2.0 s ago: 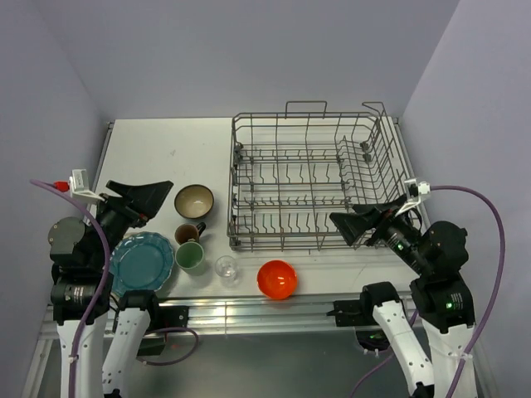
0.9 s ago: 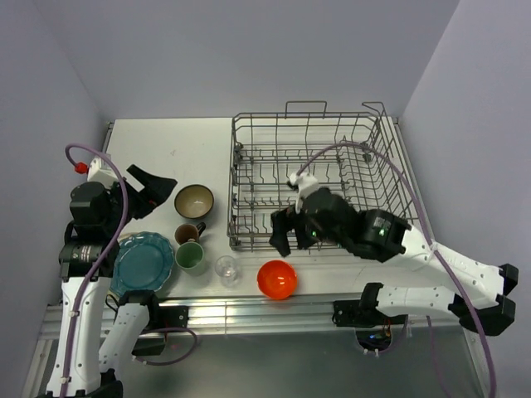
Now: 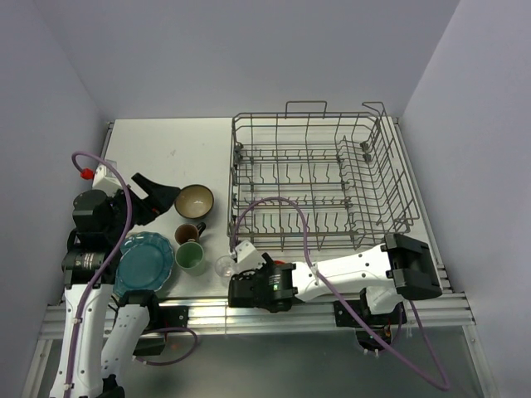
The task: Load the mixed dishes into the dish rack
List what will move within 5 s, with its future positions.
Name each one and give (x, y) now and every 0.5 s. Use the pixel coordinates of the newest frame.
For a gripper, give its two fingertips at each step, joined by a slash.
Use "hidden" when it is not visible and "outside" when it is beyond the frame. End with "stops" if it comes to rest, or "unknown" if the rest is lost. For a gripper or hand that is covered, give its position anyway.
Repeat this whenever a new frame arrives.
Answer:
orange bowl: (277, 279) (277, 280) (275, 280) (257, 266) (248, 182) (247, 159) (248, 147) (251, 147) (246, 147) (251, 151) (255, 161)
robot's left gripper: (160, 200)/(178, 189) (160, 201)/(179, 190) (161, 203)/(179, 192) (154, 208)/(174, 197) (159, 198)/(175, 186) (162, 208)/(177, 190) (164, 209)/(179, 190) (168, 207)/(183, 188) (169, 206)/(185, 187) (171, 206)/(187, 188) (166, 206)/(183, 187)
robot's right gripper: (259, 289)/(274, 277) (253, 296)/(267, 284) (264, 292)/(264, 291) (234, 287)/(235, 286) (241, 182)/(242, 181) (241, 146)/(242, 146) (249, 138)/(249, 138) (252, 139)/(253, 139) (247, 135)/(247, 135) (250, 141)/(250, 141) (251, 146)/(255, 154)

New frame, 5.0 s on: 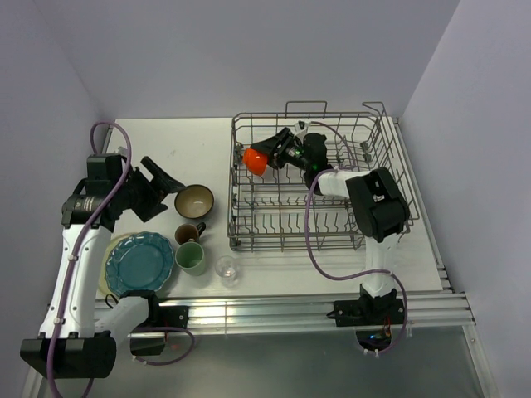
blue patterned bowl with tan interior: (194, 202) (194, 202) (194, 202) (193, 199) (191, 196) (170, 165) (191, 202) hidden hidden (209, 213) hidden
robot's left gripper: (166, 206)/(183, 187) (166, 208)/(184, 188) (165, 213)/(182, 195) (171, 217)/(180, 209) (177, 208)/(177, 208) (154, 178)/(155, 178) (179, 213)/(179, 213) (187, 221)/(187, 221) (189, 227)/(189, 226) (189, 226)/(190, 226) (172, 198)/(198, 180)
robot's right gripper: (251, 146)/(255, 154) (256, 153)/(264, 161) (262, 148)/(279, 157) (281, 153)/(307, 155) (280, 168)/(308, 160) (244, 188)/(261, 169) (208, 231)/(215, 206) (200, 253)/(204, 227) (202, 244)/(204, 232) (202, 241)/(202, 240) (191, 233)/(192, 231)

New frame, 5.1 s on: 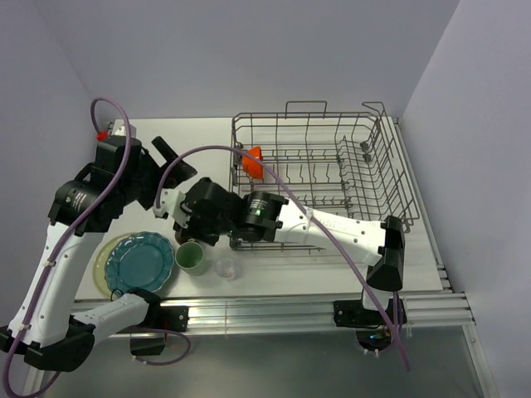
blue patterned bowl with tan interior: hidden hidden hidden (276, 138) (281, 145) (283, 150) (285, 156) (286, 163) stops
robot's left gripper: (169, 191)/(194, 172) (159, 221)/(183, 202) (163, 235)/(188, 217) (164, 242)/(189, 225) (163, 247)/(189, 230) (163, 247)/(189, 230) (164, 249)/(189, 232) (164, 253)/(189, 235) (161, 263)/(187, 245) stops
robot's right gripper: (193, 231)/(193, 229) (260, 148)/(261, 147) (267, 137)/(268, 138) (277, 123)/(277, 124) (280, 134)/(280, 135) (284, 136)/(284, 137) (288, 136)/(288, 139) (290, 144)/(292, 155) (276, 141)/(286, 151) (269, 151)/(289, 161) (278, 154)/(299, 162)

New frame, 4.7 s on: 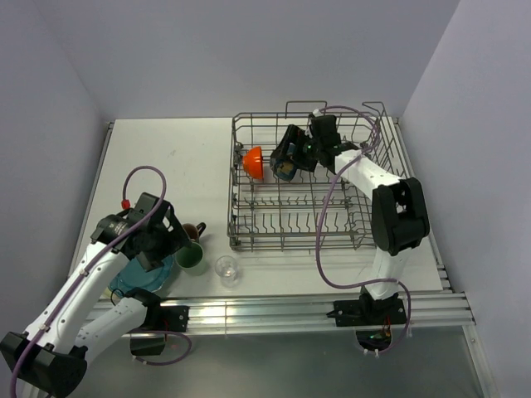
pale green cup: (192, 258) (192, 258) (192, 256) (191, 221) (221, 198) (238, 184) (238, 182) (235, 182) (233, 184) (235, 185) (237, 186)
robot's left gripper: (163, 263)/(188, 246) (164, 264)/(188, 249) (179, 261)/(179, 261) (177, 225)/(177, 225) (206, 202)/(206, 202) (224, 193)/(224, 193) (225, 192)/(225, 192) (223, 193)/(223, 193) stops
robot's right gripper: (273, 156)/(292, 165) (288, 149)/(310, 156) (304, 133)/(329, 141) (292, 143)/(313, 150) (277, 161)/(283, 171) (261, 173)/(260, 180) (248, 179)/(244, 185) (242, 181)/(237, 188) (240, 177)/(235, 185) stops

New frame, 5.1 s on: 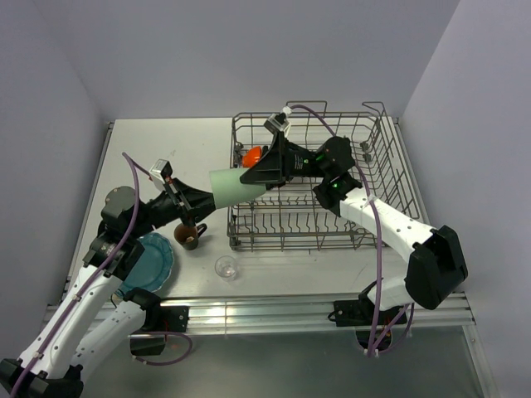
pale green cup: (237, 187) (237, 189) (246, 175) (252, 167) (257, 189) (255, 192) (254, 197) (255, 202) stops
dark brown mug: (189, 235) (189, 235) (189, 235) (189, 235) (189, 235) (189, 235) (189, 235) (189, 235) (189, 235) (189, 235) (181, 205)
robot's left gripper: (225, 197)/(225, 197) (226, 202)/(224, 192) (190, 207)/(194, 180) (170, 233)/(186, 208) (169, 235)/(186, 213) (168, 236)/(187, 215) (174, 241)/(195, 221) (184, 238)/(197, 226) (178, 244)/(190, 232) (181, 247)/(184, 243) (176, 222)/(177, 221)
robot's right gripper: (240, 179)/(234, 185) (239, 184)/(234, 189) (247, 165)/(254, 170) (245, 170)/(266, 167) (247, 193)/(268, 184) (243, 194)/(263, 185) (242, 198)/(266, 186) (242, 181)/(269, 170) (262, 182)/(291, 171) (276, 187)/(305, 176) (274, 189)/(303, 179)

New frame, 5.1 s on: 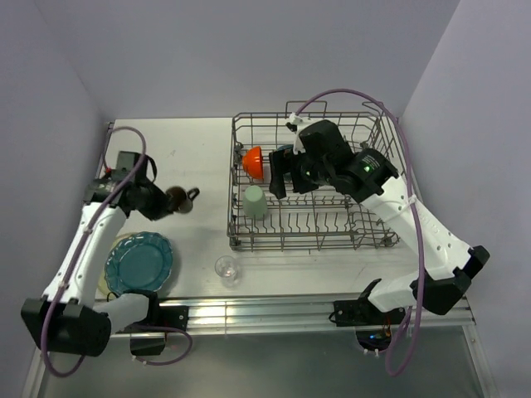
dark brown mug: (180, 200) (195, 174) (201, 178) (200, 182) (200, 183) (200, 184) (220, 182) (255, 181) (266, 189) (259, 200) (255, 208)
robot's left gripper: (173, 211)/(174, 210) (192, 184)/(193, 183) (195, 181)/(196, 181) (193, 183)/(193, 183) (193, 184)/(193, 184) (191, 181)/(194, 181) (153, 191)/(177, 182) (132, 210)/(156, 192) (141, 222)/(163, 202) (145, 223)/(166, 203) (149, 221)/(169, 201)
robot's right gripper: (271, 188)/(300, 180) (253, 175)/(267, 184) (252, 155)/(251, 181) (227, 170)/(228, 196) (207, 178)/(208, 198) (200, 192)/(200, 195) (220, 195)/(221, 198) (256, 195)/(258, 196) (270, 207)/(273, 206) (265, 217)/(267, 215) (261, 224)/(264, 222)

